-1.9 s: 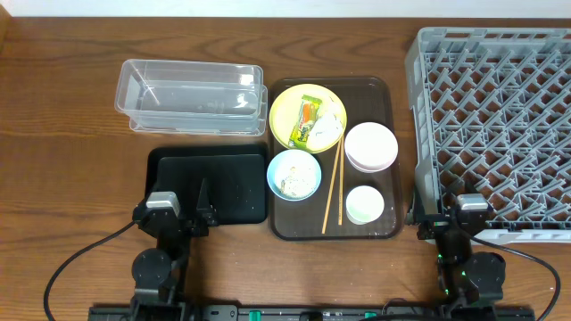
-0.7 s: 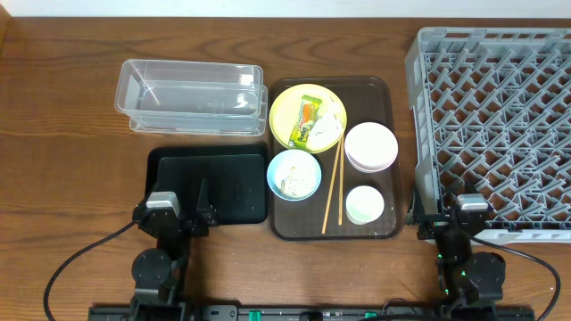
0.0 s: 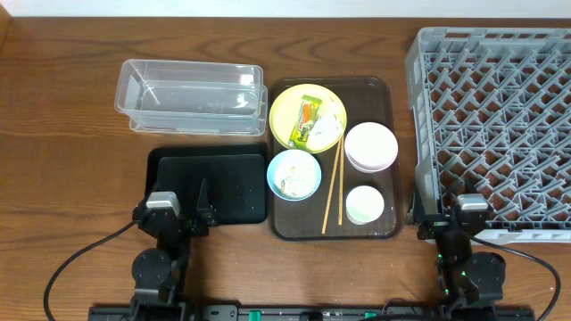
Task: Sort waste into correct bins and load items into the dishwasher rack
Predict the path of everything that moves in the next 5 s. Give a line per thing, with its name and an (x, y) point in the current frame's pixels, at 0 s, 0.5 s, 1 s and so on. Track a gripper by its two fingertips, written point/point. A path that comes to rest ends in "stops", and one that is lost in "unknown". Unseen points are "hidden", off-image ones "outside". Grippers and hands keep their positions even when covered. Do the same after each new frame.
crumpled white napkin: (327, 126) (327, 126) (327, 126) (327, 126) (327, 126) (327, 126) (327, 126) (313, 95) hidden hidden (232, 102)
left gripper: (153, 181)/(204, 179) (150, 172)/(204, 171) (154, 159)/(209, 160) (170, 143)/(224, 144) (198, 112)/(250, 118) (280, 111)/(318, 123) (312, 126)/(332, 135) (300, 103)/(310, 109) (285, 97)/(301, 103) (270, 102)/(300, 112) (291, 119)/(312, 128)
right gripper: (416, 187)/(467, 182) (422, 175)/(473, 170) (425, 168)/(475, 164) (422, 169)/(471, 167) (419, 169)/(468, 169) stops

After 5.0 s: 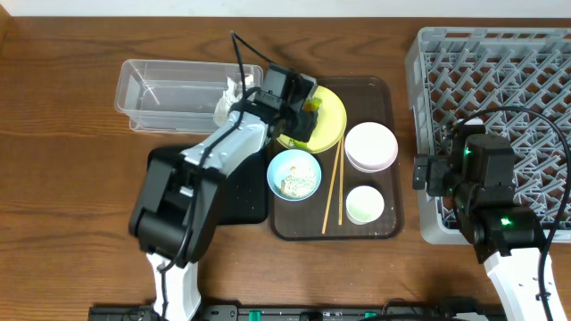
green and yellow snack wrapper: (305, 122) (303, 116) (237, 105) (206, 101) (203, 97) stops
light blue bowl: (294, 175) (294, 175) (294, 175) (294, 175) (294, 175) (294, 175) (294, 175) (294, 175) (294, 175) (291, 176) (278, 167)
white rice: (296, 182) (296, 182) (296, 182) (296, 182) (296, 182) (296, 182) (296, 182) (296, 182) (296, 182) (294, 182) (278, 173)
left gripper: (291, 119)/(312, 128) (296, 117)/(306, 121) (234, 102)/(241, 107) (202, 101)/(215, 93) (243, 118)/(263, 114) (294, 151)/(317, 157) (310, 173)/(331, 178) (311, 178)/(328, 184) (313, 182)/(324, 186) (312, 184)/(319, 188) (299, 173)/(305, 177)

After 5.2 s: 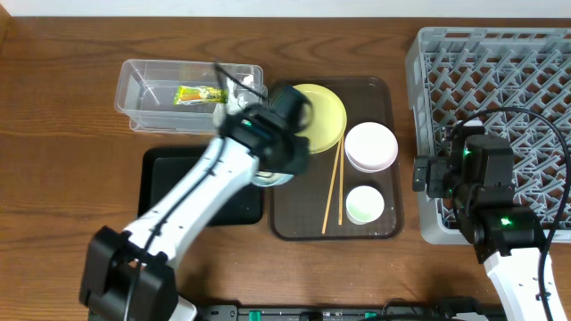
light blue bowl: (270, 160) (241, 172) (234, 174) (226, 172) (222, 166) (219, 161) (237, 156) (268, 154) (293, 162) (306, 176) (306, 181)
white rice: (269, 167) (232, 181) (220, 193) stops
left gripper: (291, 166)/(297, 169) (248, 160)/(255, 161) (228, 157)/(236, 155) (213, 152)/(221, 148) (210, 147)/(218, 143) (207, 142)/(215, 138) (231, 140)/(239, 137) (273, 146)/(281, 146) (309, 172)/(315, 175) (314, 180)/(324, 186) (316, 184)/(333, 190)

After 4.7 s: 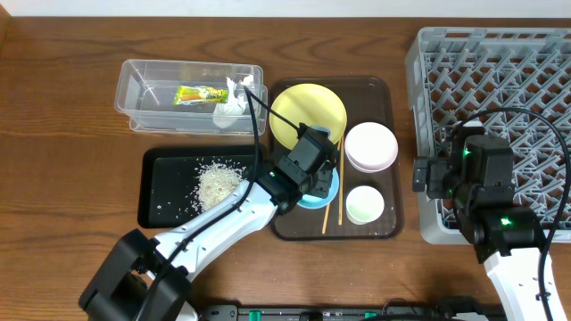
light blue bowl: (311, 183) (302, 180) hidden hidden (311, 178) (308, 170) (295, 164) (256, 165) (243, 162) (248, 159) (284, 156)
left gripper: (312, 182)/(326, 188) (318, 185)/(337, 192) (321, 187)/(335, 193) (325, 189)/(333, 193) (328, 188)/(334, 191) (327, 182)/(333, 185) (313, 171)/(319, 175) (260, 151)/(267, 152) (231, 140)/(239, 139) (237, 138)/(244, 137) (286, 145)/(294, 146)

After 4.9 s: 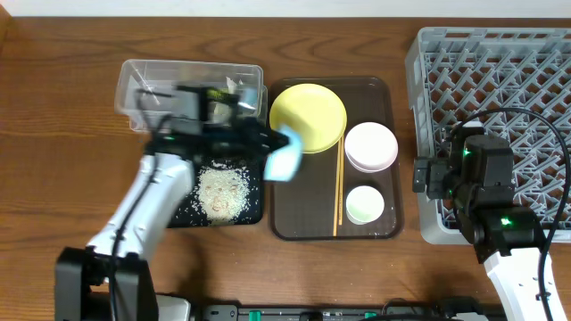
light blue bowl: (282, 153) (292, 164) (302, 175) stops
pale green-white cup: (364, 205) (364, 205) (364, 205) (364, 205) (362, 206) (358, 209) (337, 134) (344, 137) (346, 141) (348, 139) (351, 136)
left gripper: (282, 141)/(290, 141) (300, 162)/(308, 164) (318, 183)/(326, 187) (330, 197)/(344, 195) (338, 205)/(354, 200) (338, 204)/(351, 200) (321, 138)/(328, 133) (327, 140)/(328, 134) (325, 145)/(327, 139) (322, 147)/(324, 142) (319, 150)/(321, 145)
right gripper: (419, 174)/(468, 174) (419, 174)/(468, 174) (419, 174)/(468, 174) (419, 174)/(468, 174) (419, 174)/(468, 174) (419, 174)/(468, 174) (395, 168)/(428, 147) (344, 161)/(366, 130) (345, 164)/(358, 126) (346, 158)/(361, 127) (347, 152)/(364, 128)

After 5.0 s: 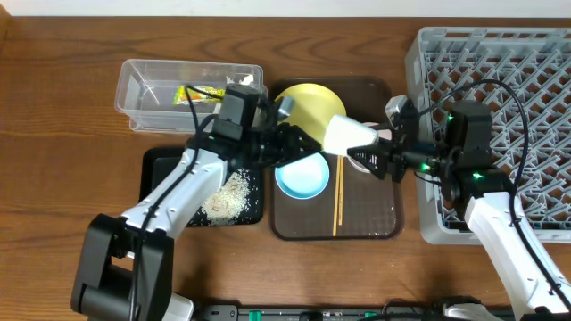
pale green-white cup: (351, 136) (400, 154) (450, 172) (500, 189) (500, 188) (502, 185) (505, 181) (505, 181) (505, 181) (505, 181) hidden
pale pink bowl: (371, 147) (371, 147) (371, 147) (371, 147) (371, 147) (371, 147) (370, 146) (386, 122) (427, 68) (468, 29) (473, 37)
left gripper: (319, 150)/(321, 145) (287, 149)/(291, 146) (256, 149)/(261, 147) (225, 148)/(231, 148) stops
right gripper: (347, 152)/(364, 128) (394, 160)/(416, 147) (441, 168)/(468, 166) (488, 176)/(520, 185) (445, 143)/(483, 144) (404, 129)/(440, 125) (383, 139)/(403, 136) (400, 123)/(410, 122) (439, 80)/(449, 80) (479, 46)/(488, 48) (482, 52)/(491, 55)

